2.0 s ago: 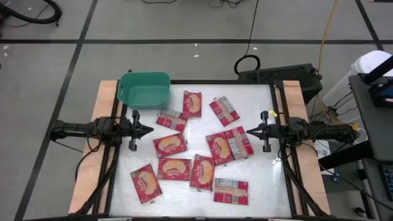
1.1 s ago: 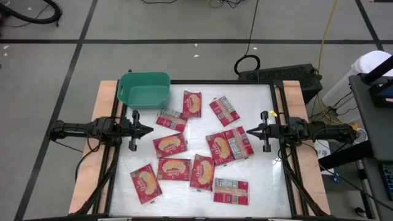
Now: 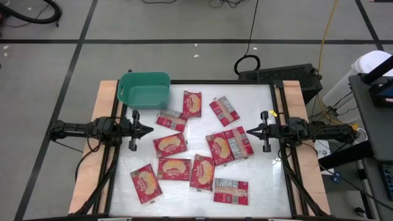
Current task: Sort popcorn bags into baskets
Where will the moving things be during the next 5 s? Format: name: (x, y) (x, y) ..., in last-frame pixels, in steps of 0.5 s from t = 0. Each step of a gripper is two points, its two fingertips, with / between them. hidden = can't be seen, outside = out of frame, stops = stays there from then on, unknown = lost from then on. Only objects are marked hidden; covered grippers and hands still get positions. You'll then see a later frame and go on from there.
robot's left gripper: (154, 130)/(154, 131) (154, 130)/(154, 131) (154, 130)/(154, 131) (154, 130)/(154, 131) (151, 124)/(151, 125) (142, 108)/(142, 109) (141, 93)/(141, 94) (155, 89)/(155, 90) (173, 103)/(174, 104) (169, 117)/(170, 118) (163, 129)/(163, 130)
robot's right gripper: (245, 134)/(245, 134) (245, 134)/(245, 134) (245, 134)/(245, 134) (245, 134)/(245, 134) (245, 134)/(245, 134) (245, 134)/(245, 134) (246, 133)/(246, 133) (247, 131)/(247, 131) (249, 129)/(249, 129) (252, 122)/(252, 122) (243, 115)/(243, 115)

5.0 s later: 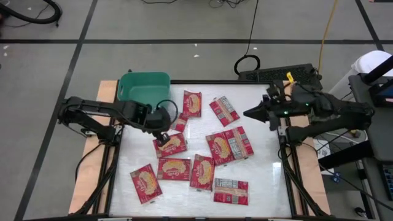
red popcorn bag: (170, 145) (170, 145) (170, 145) (170, 145) (172, 143) (180, 140) (188, 136) (198, 136) (199, 137) (196, 139) (198, 140)
robot's left gripper: (163, 129)/(163, 130) (158, 150)/(160, 155) (154, 156)/(162, 161) (153, 153)/(161, 158) (159, 149)/(161, 152) (166, 149)/(166, 149) (173, 143)/(173, 143) (181, 136)/(181, 136) (184, 129)/(184, 129) (181, 129)/(181, 129) (184, 129)/(184, 130)
robot's right gripper: (243, 115)/(243, 115) (227, 120)/(227, 120) (223, 129)/(223, 129) (223, 128)/(223, 128) (221, 125)/(221, 125) (219, 124)/(219, 124) (202, 127)/(203, 126) (202, 119)/(202, 112) (202, 130)/(201, 124) (206, 129)/(208, 122) (200, 129)/(203, 121)

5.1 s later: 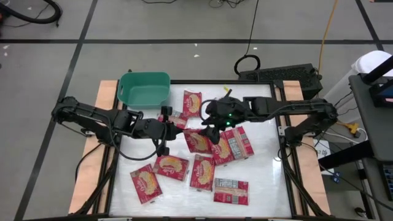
red popcorn bag: (198, 141) (197, 134) (204, 116) (212, 91) (220, 90) (226, 119) (224, 136) (217, 139) (217, 134) (214, 128) (203, 123)
robot's left gripper: (184, 130)/(184, 130) (185, 126)/(185, 126) (184, 106)/(187, 113) (180, 85)/(186, 89) (180, 65)/(187, 67) (181, 77)/(186, 81) (185, 96)/(188, 101) (198, 120)/(200, 129) (208, 126)/(210, 132) (208, 125)/(209, 126) (193, 120)/(194, 121)
robot's right gripper: (199, 132)/(202, 124) (200, 132)/(201, 128) (205, 113)/(206, 112) (216, 86)/(216, 85) (224, 90)/(224, 89) (228, 117)/(228, 116) (225, 135)/(225, 134) (218, 137)/(219, 136) (217, 130)/(217, 130) (216, 126)/(216, 125) (204, 118)/(204, 116)

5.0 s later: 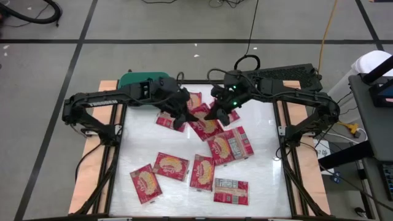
red popcorn bag: (204, 122) (180, 130) (172, 132) (175, 129) (183, 106) (191, 82) (189, 69) (185, 60) (180, 50) (165, 58) (152, 75)
robot's left gripper: (196, 119)/(196, 120) (170, 129)/(170, 130) (168, 130)/(168, 131) (170, 128)/(170, 129) (178, 113)/(180, 117) (171, 79)/(179, 85) (178, 57)/(185, 62) (186, 58)/(189, 62) (177, 53)/(178, 54) (153, 56)/(153, 57) (142, 78)/(142, 79)
robot's right gripper: (204, 119)/(205, 117) (192, 105)/(193, 102) (177, 123)/(178, 117) (176, 127)/(176, 124) (181, 112)/(181, 112) (195, 76)/(195, 76) (203, 46)/(203, 46) (205, 44)/(205, 44) (199, 46)/(199, 45) (204, 66)/(206, 64) (212, 82)/(214, 79)

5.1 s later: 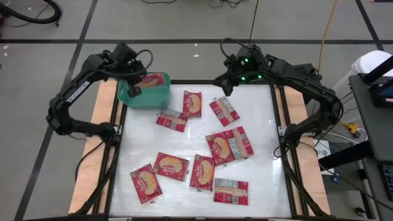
red popcorn bag: (149, 80) (147, 87) (148, 93) (150, 95) (151, 96) stops
robot's left gripper: (141, 80)/(141, 81) (143, 84)/(143, 85) (146, 90)/(146, 90) (147, 90)/(147, 94) (151, 91)/(153, 94) (169, 98)/(170, 99) (181, 100)/(183, 104) (177, 100)/(181, 104) (177, 102)/(181, 105) (177, 102)/(181, 105) (177, 98)/(180, 101)
robot's right gripper: (213, 84)/(215, 81) (213, 85)/(215, 81) (214, 83)/(216, 80) (214, 85)/(216, 82) (211, 94)/(214, 92) (212, 108)/(215, 106) (217, 117)/(220, 114) (226, 119)/(228, 113) (234, 120)/(239, 113) (233, 116)/(238, 110) (231, 122)/(234, 119)

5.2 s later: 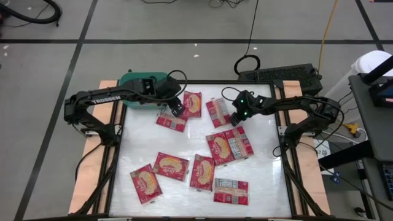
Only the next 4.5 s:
red popcorn bag: (219, 112) (213, 117) (213, 117) (213, 117) (213, 117) (212, 118) (210, 122) (200, 115) (196, 116) (191, 115)
robot's left gripper: (177, 98)/(180, 101) (190, 96)/(193, 100) (204, 115)/(206, 119) (209, 123)/(211, 127) (209, 124)/(211, 128) (209, 124)/(211, 128) (199, 112)/(199, 116) (187, 110)/(185, 121) (191, 110)/(188, 123) (188, 114)/(187, 115)
robot's right gripper: (229, 120)/(229, 120) (220, 119)/(220, 119) (226, 119)/(226, 119) (226, 123)/(230, 123) (219, 124)/(224, 124) (219, 125)/(220, 125) (217, 127)/(217, 127) (207, 121)/(207, 121) (204, 123)/(204, 123) (201, 118)/(200, 119)

